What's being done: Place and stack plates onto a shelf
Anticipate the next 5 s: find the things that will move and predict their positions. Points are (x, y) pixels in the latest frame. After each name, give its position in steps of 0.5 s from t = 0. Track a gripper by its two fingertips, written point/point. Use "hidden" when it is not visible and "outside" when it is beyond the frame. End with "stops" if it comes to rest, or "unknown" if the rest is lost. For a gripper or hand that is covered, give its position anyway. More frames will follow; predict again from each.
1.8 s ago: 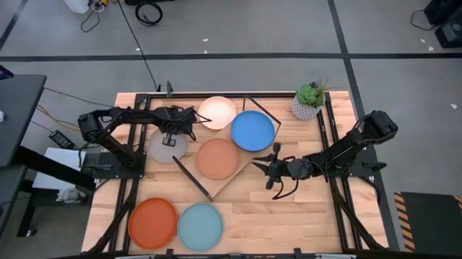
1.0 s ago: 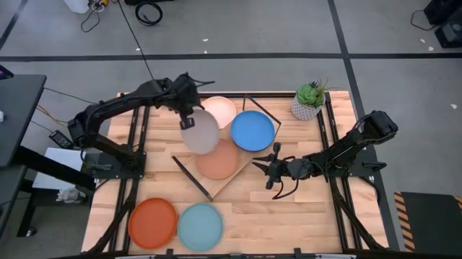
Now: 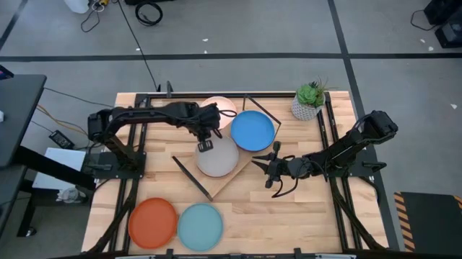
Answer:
pale pink plate: (217, 112) (217, 112) (217, 112) (217, 112) (217, 112) (214, 112) (205, 112) (200, 116) (205, 136) (211, 155) (214, 155)
robot's left gripper: (209, 134)/(209, 135) (206, 128)/(207, 133) (199, 129)/(200, 133) (201, 102)/(203, 105) (198, 101)/(202, 104) (199, 111)/(202, 115) (192, 108)/(192, 108) (186, 96)/(187, 96) (199, 113)/(199, 113) (207, 133)/(207, 133) (210, 131)/(210, 134)

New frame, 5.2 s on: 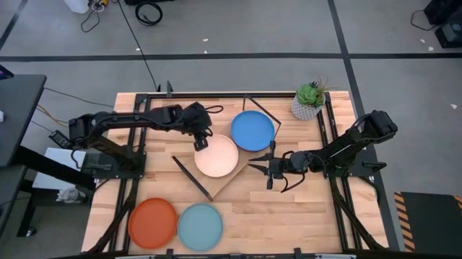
red-orange plate: (153, 223) (153, 223) (153, 223) (153, 223) (152, 222) (152, 221) (153, 221) (172, 209) (204, 190) (226, 153) (244, 132)
robot's left gripper: (208, 129)/(210, 134) (212, 162)/(210, 168) (195, 211)/(195, 217) (176, 229)/(180, 234) (173, 236)/(178, 239) (166, 235)/(172, 239) (167, 238)/(167, 238) (169, 237)/(170, 238) (198, 236)/(198, 236) (222, 170)/(222, 171) (231, 149)/(231, 150)
robot's right gripper: (248, 164)/(249, 161) (248, 165)/(249, 161) (250, 173)/(250, 169) (252, 179)/(252, 176) (252, 182)/(251, 179) (252, 183)/(252, 179) (252, 183)/(252, 179) (252, 184)/(252, 180) (252, 184)/(252, 181) (254, 189)/(253, 185) (263, 188)/(263, 184)

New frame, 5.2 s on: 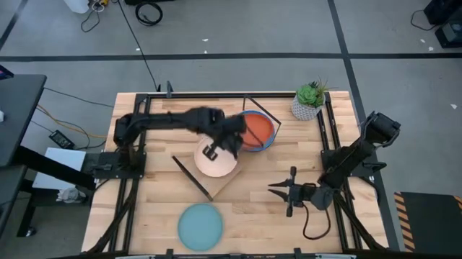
teal plate: (200, 227) (200, 227) (200, 227) (200, 227) (200, 227) (200, 227) (200, 227) (206, 232) (206, 232) (206, 232) (216, 226)
robot's left gripper: (231, 143)/(231, 143) (234, 134)/(233, 135) (235, 133)/(230, 140) (231, 189)/(227, 195) (212, 228)/(211, 236) (183, 227)/(186, 234) (179, 211)/(183, 216) (184, 208)/(188, 212) (187, 211)/(191, 215) (190, 212)/(194, 216) (194, 215)/(194, 215)
robot's right gripper: (268, 189)/(268, 185) (269, 187)/(270, 183) (268, 183)/(269, 179) (264, 175)/(265, 171) (259, 182)/(259, 178) (257, 187)/(257, 183) stops

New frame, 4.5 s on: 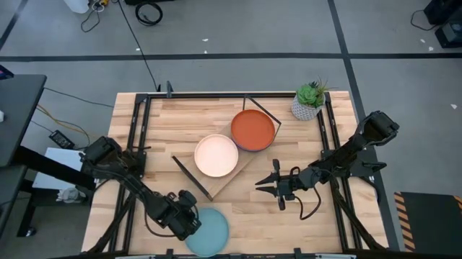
teal plate: (206, 232) (216, 226) (226, 221) (226, 180) (219, 160) (215, 159) stops
robot's left gripper: (190, 212)/(194, 216) (194, 215)/(194, 215) (211, 205)/(211, 205) (218, 148)/(218, 148) (210, 138)/(211, 138) (209, 137)/(209, 137) (205, 132)/(208, 137) (230, 148)/(232, 153) (235, 150)/(237, 156) (233, 126)/(236, 131) (235, 127)/(238, 132)

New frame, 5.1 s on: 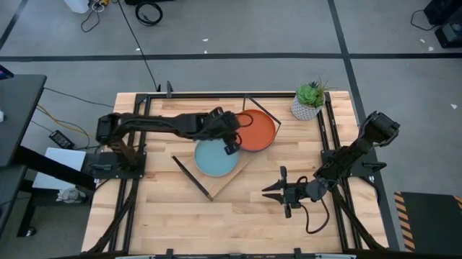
robot's left gripper: (235, 127)/(238, 133) (221, 148)/(223, 155) (199, 152)/(199, 159) (183, 154)/(182, 160) (179, 155)/(177, 162) (176, 157)/(175, 164) (173, 171)/(170, 178) (173, 169)/(171, 176) (173, 167)/(171, 174) stops
robot's right gripper: (262, 195)/(262, 191) (271, 190)/(271, 187) (279, 182)/(279, 182) (284, 175)/(284, 175) (288, 167)/(288, 167) (291, 162)/(291, 162) (294, 157)/(294, 157) (299, 145)/(299, 145) (294, 140)/(294, 140) stops

